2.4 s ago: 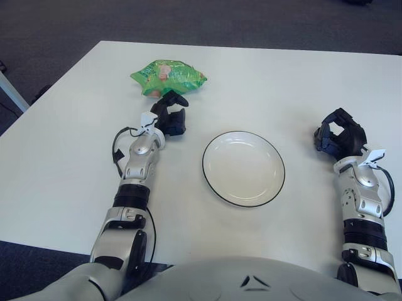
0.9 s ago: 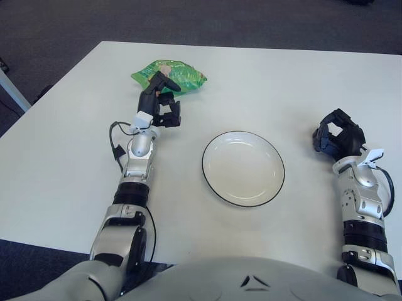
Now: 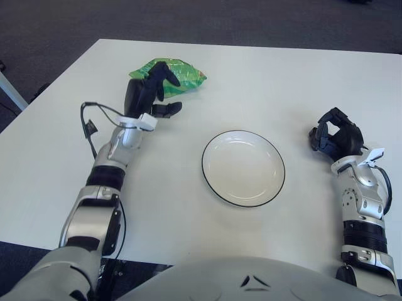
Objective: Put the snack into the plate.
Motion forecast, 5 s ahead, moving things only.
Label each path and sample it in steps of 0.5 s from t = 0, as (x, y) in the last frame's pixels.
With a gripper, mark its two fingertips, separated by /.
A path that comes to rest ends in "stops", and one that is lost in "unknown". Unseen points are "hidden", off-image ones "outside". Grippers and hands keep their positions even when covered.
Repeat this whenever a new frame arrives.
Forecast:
green snack bag: (168, 78) (168, 78) (168, 78) (168, 78) (168, 78) (168, 78) (168, 78) (167, 77) (165, 77) (166, 78) (176, 85)
left gripper: (182, 105)/(180, 85) (187, 92)/(185, 66) (193, 80)/(191, 48) (199, 68)/(197, 29) (192, 70)/(191, 34) (187, 73)/(186, 41) (181, 77)/(181, 50) (174, 84)/(173, 59) (168, 94)/(166, 66) (171, 94)/(167, 69) (177, 95)/(179, 73)
right gripper: (322, 123)/(318, 122) (321, 123)/(317, 122) (320, 123)/(315, 122) (319, 124)/(313, 122) (319, 124)/(313, 122) (318, 124)/(313, 123) (317, 124)/(312, 123) stops

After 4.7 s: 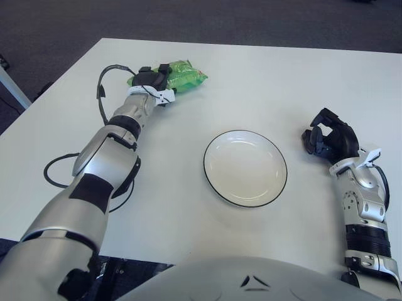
green snack bag: (168, 79) (181, 88) (180, 100) (180, 100) (180, 100) (180, 100) (180, 100) (180, 99) (181, 97) (177, 91) (177, 88)
left gripper: (175, 92)/(170, 70) (179, 98)/(184, 76) (167, 108)/(181, 84) (159, 111)/(177, 88) (165, 111)/(180, 87) (177, 109)/(186, 77) (188, 109)/(192, 71) (193, 110)/(197, 73) (198, 110)/(203, 75) (197, 110)/(197, 76) (197, 107)/(194, 76)

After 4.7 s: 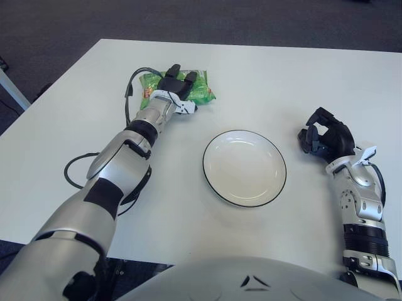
green snack bag: (176, 88) (177, 88) (175, 89) (173, 90) (174, 90) (190, 89) (206, 87) (219, 92) (229, 101) (232, 124) (236, 139)
left gripper: (197, 108)/(195, 75) (198, 107)/(194, 77) (194, 105)/(193, 77) (190, 104)/(192, 77) (189, 103)/(194, 78) (198, 103)/(208, 80) (207, 104)/(222, 82) (213, 109)/(233, 90) (216, 116)/(241, 102) (215, 137)/(245, 130) (216, 151)/(250, 146)

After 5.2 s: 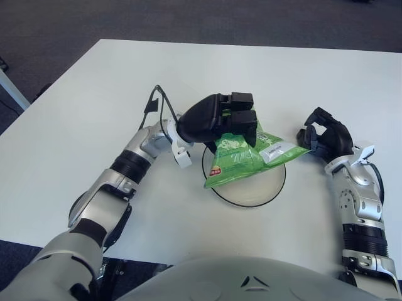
green snack bag: (239, 140) (234, 144) (236, 150) (239, 154) (240, 157) stops
left gripper: (218, 152)/(253, 147) (220, 166)/(251, 162) (224, 172)/(254, 170) (226, 177)/(257, 175) (226, 183)/(260, 177) (222, 185)/(267, 174) (213, 180)/(279, 168) (205, 173)/(280, 160) (199, 163)/(276, 151) (200, 143)/(258, 108) (199, 126)/(240, 81)

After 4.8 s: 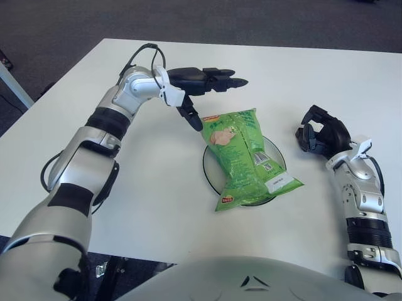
left gripper: (200, 130)/(247, 82) (197, 118)/(228, 78) (194, 106)/(208, 74) (193, 99)/(195, 74) (195, 101)/(191, 81) (193, 103)/(192, 87) (187, 92)/(192, 90) (188, 95)/(191, 92) (186, 96)/(188, 92) (180, 93)/(182, 90) (175, 92)/(175, 88)
right gripper: (307, 124)/(301, 124) (307, 124)/(301, 123) (307, 124)/(301, 123) (307, 124)/(301, 123) (308, 124)/(302, 124) (309, 124)/(304, 123) (317, 123)/(313, 123) (332, 120)/(332, 119) (340, 113)/(342, 114) (329, 113)/(331, 114) (318, 114)/(320, 114)

